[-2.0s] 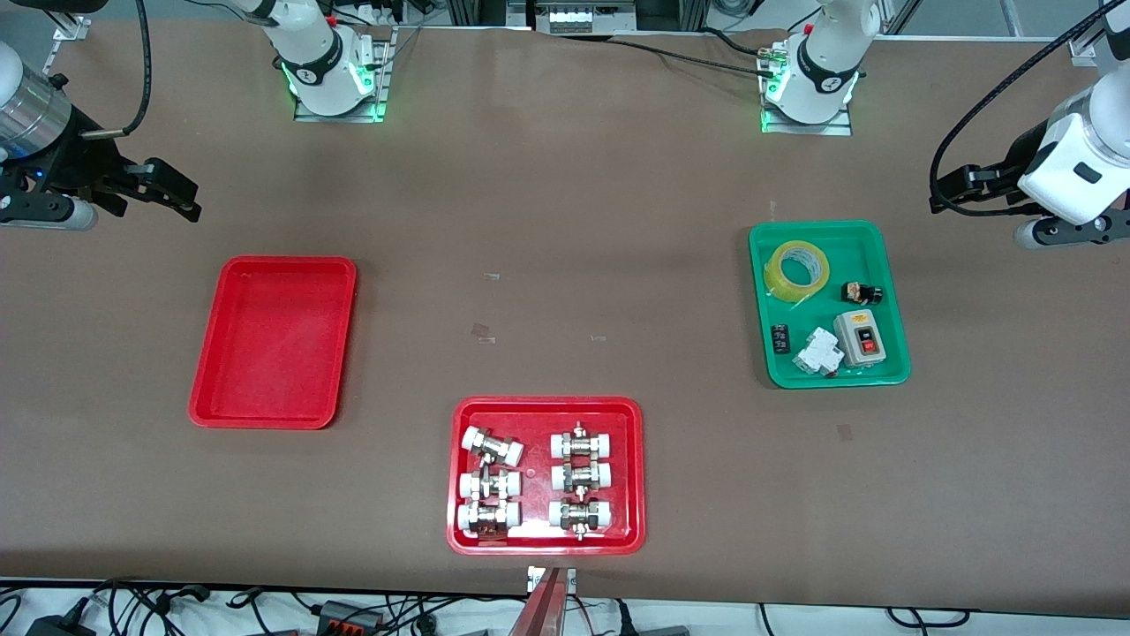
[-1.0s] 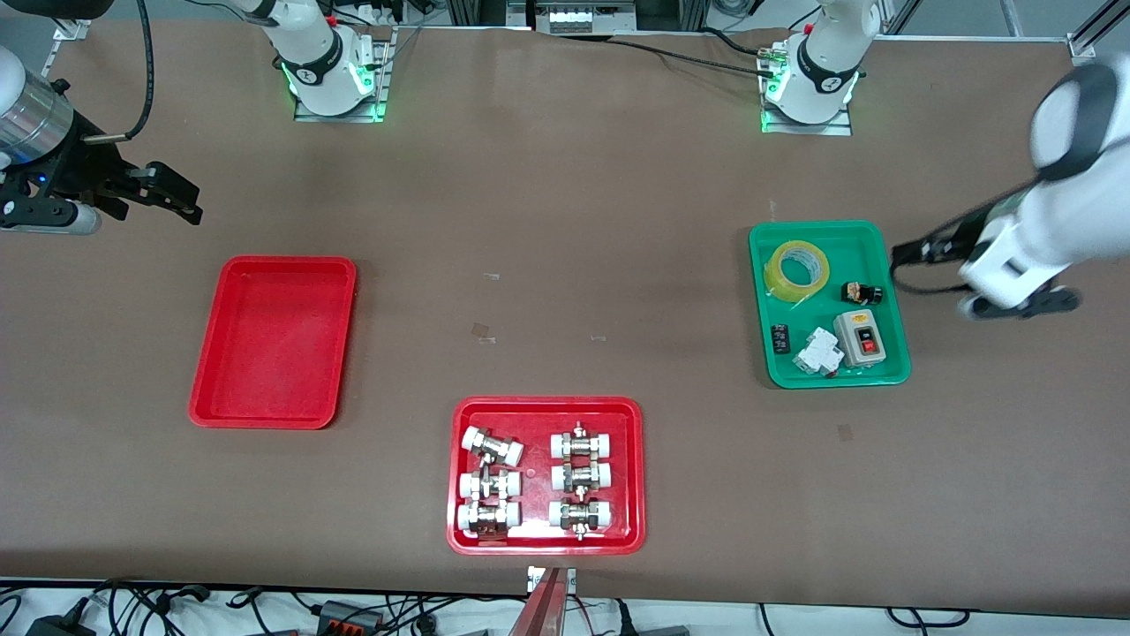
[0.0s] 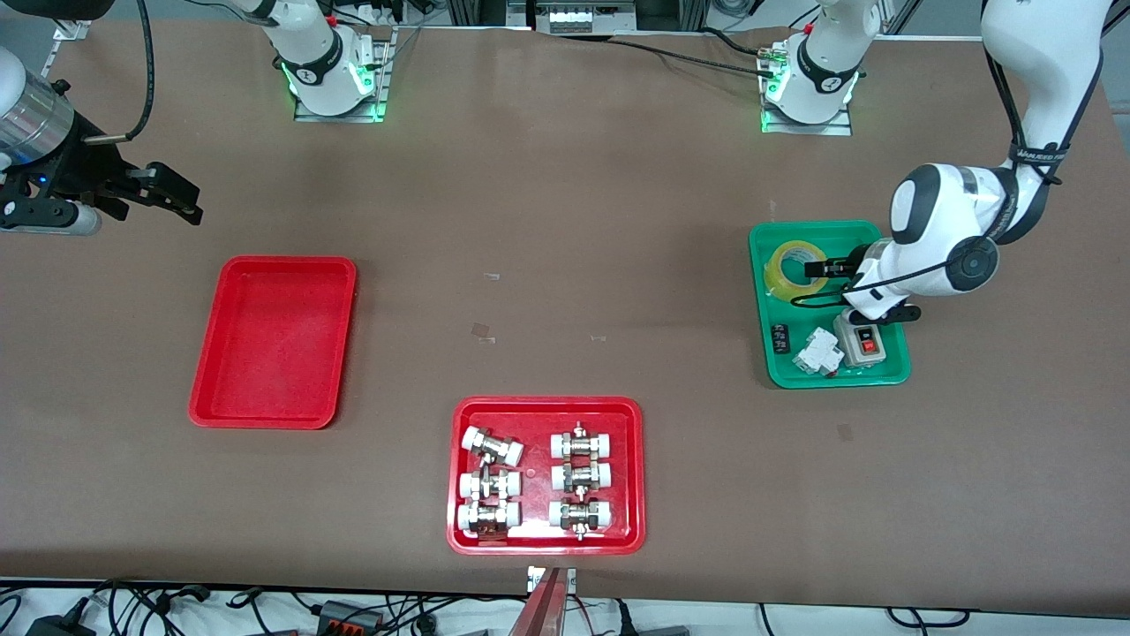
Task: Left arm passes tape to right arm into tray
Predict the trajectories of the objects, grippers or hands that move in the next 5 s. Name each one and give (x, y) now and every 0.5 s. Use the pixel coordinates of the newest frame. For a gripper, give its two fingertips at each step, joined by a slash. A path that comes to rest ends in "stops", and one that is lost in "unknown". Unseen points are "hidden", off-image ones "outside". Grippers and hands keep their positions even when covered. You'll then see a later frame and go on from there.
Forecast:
yellow tape roll: (796, 270) (796, 270) (795, 269) (808, 265) (794, 246) (730, 239) (612, 272) (503, 301) (469, 310) (454, 321) (453, 324)
robot's left gripper: (809, 269)/(852, 265) (799, 270)/(839, 267) (807, 266)/(823, 265) (824, 264)/(834, 263) (825, 250)/(838, 250) (761, 234)/(774, 235) (615, 254)/(626, 249) (504, 277)/(509, 267) (462, 295)/(464, 284) (453, 300)/(454, 290) (453, 301)/(454, 290)
robot's right gripper: (127, 214)/(195, 219) (127, 214)/(195, 219) (127, 214)/(195, 219) (126, 214)/(194, 219) (125, 214)/(193, 219) (134, 212)/(200, 216) (190, 229)/(248, 225) (241, 237)/(280, 222) (346, 287)/(373, 268) (395, 318)/(426, 298) (406, 328)/(437, 308)

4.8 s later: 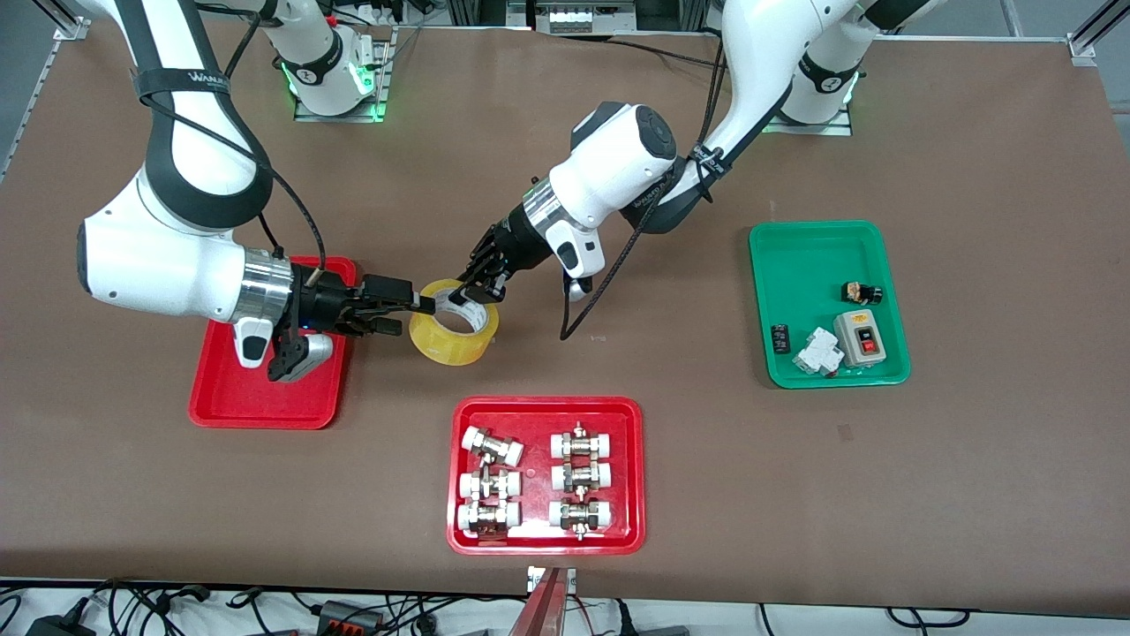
yellow tape roll: (454, 322) (452, 329) (450, 336) (431, 343) (349, 341) (299, 330) (290, 335) (282, 346) stops
robot's left gripper: (453, 301)/(454, 290) (454, 302)/(456, 292) (464, 319)/(466, 303) (503, 337)/(522, 295) (648, 285)/(691, 248) (838, 242)/(903, 226) (913, 245)/(985, 241) (905, 228)/(976, 225) (889, 230)/(958, 229) stops
robot's right gripper: (401, 328)/(432, 308) (419, 328)/(439, 314) (421, 329)/(440, 315) (410, 335)/(428, 323) (306, 335)/(317, 326) (266, 319)/(276, 310) (262, 328)/(278, 313) (232, 364)/(267, 336) (164, 326)/(219, 308) (167, 244)/(229, 234) (125, 231)/(194, 225)

